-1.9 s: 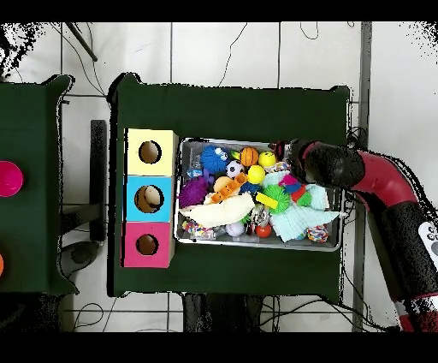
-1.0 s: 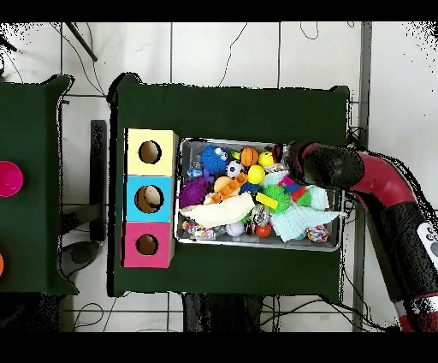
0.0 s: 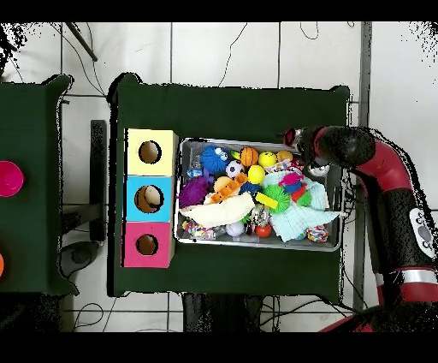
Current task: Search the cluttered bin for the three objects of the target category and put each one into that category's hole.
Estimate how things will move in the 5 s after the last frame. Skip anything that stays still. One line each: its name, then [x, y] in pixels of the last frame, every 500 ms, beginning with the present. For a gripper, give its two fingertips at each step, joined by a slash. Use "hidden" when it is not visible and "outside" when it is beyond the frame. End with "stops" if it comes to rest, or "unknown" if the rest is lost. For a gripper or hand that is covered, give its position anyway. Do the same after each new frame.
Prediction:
gripper: [283, 135]/[294, 137] [296, 141]/[308, 143] [307, 144]/[319, 145] [300, 148]/[312, 149] [288, 157]/[299, 158] [280, 163]/[291, 164] [284, 162]/[294, 164] [284, 162]/[294, 164] [285, 160]/[295, 162] [286, 152]/[296, 154] [287, 152]/[294, 154]

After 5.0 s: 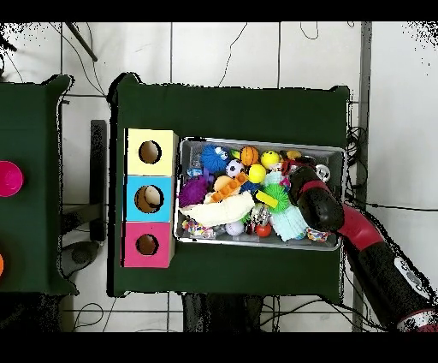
small tan and brown plush animal: [292, 158] [290, 158] [290, 159] [291, 162] [293, 166] [297, 169] [291, 169] [277, 170] [257, 172] [234, 176] [209, 181]
gripper: [287, 152]/[294, 154] [288, 154]/[288, 154] [289, 155]/[290, 155] [291, 160]/[291, 160] [292, 164]/[293, 164] [297, 166]/[298, 166] [292, 165]/[292, 165] [280, 165]/[280, 165] [260, 164]/[261, 164] [238, 170]/[238, 170] [213, 174]/[214, 174]

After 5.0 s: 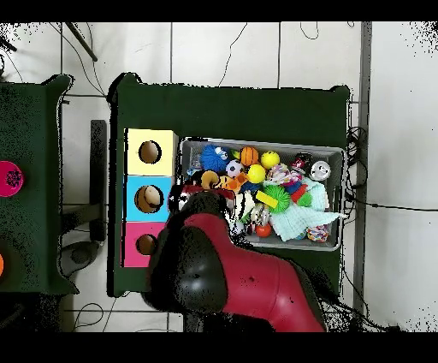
small tan and brown plush animal: [207, 181] [187, 191] [184, 190] [190, 190] [188, 198] [179, 203] [169, 209] [166, 214] [164, 215] [157, 219] [150, 224]
gripper: [214, 174]/[214, 174] [194, 185]/[194, 185] [188, 185]/[188, 185] [196, 180]/[196, 180] [194, 190]/[194, 190] [186, 194]/[187, 195] [176, 201]/[176, 201] [171, 208]/[172, 208] [172, 207]/[172, 207] [163, 212]/[163, 212] [154, 216]/[154, 216]

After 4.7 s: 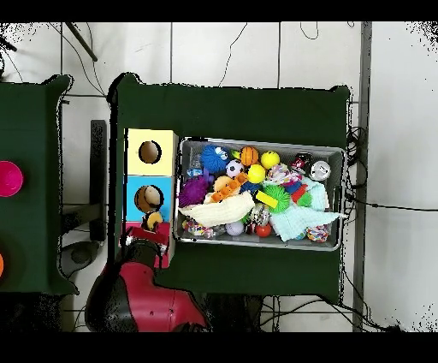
small tan and brown plush animal: [153, 221] [148, 226] [149, 233] [150, 242] [148, 245] stops
gripper: [158, 214]/[158, 214] [151, 218]/[152, 218] [155, 226]/[155, 226] [159, 238]/[159, 238] [154, 243]/[155, 243] [152, 243]/[153, 243] [146, 241]/[160, 246] [146, 241]/[159, 247] [153, 243]/[155, 243] [156, 244]/[156, 244] [161, 248]/[161, 248]

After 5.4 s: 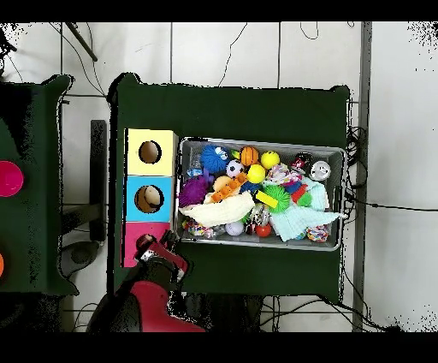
gripper: [179, 232]/[179, 232] [213, 205]/[213, 205] [226, 192]/[226, 192] [217, 192]/[217, 192] [220, 191]/[220, 191] [232, 192]/[232, 192] [246, 193]/[246, 193] [274, 201]/[274, 201] [314, 221]/[314, 221] [313, 221]/[324, 228] [294, 220]/[306, 225]

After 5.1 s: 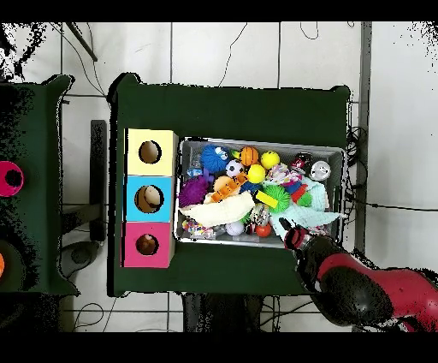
gripper: [291, 220]/[303, 225] [303, 225]/[316, 230] [314, 232]/[328, 237] [287, 235]/[300, 237] [272, 241]/[285, 242] [273, 247]/[285, 249] [272, 250]/[284, 253] [273, 249]/[284, 252] [275, 250]/[286, 253] [288, 252]/[299, 255] [309, 250]/[321, 254]

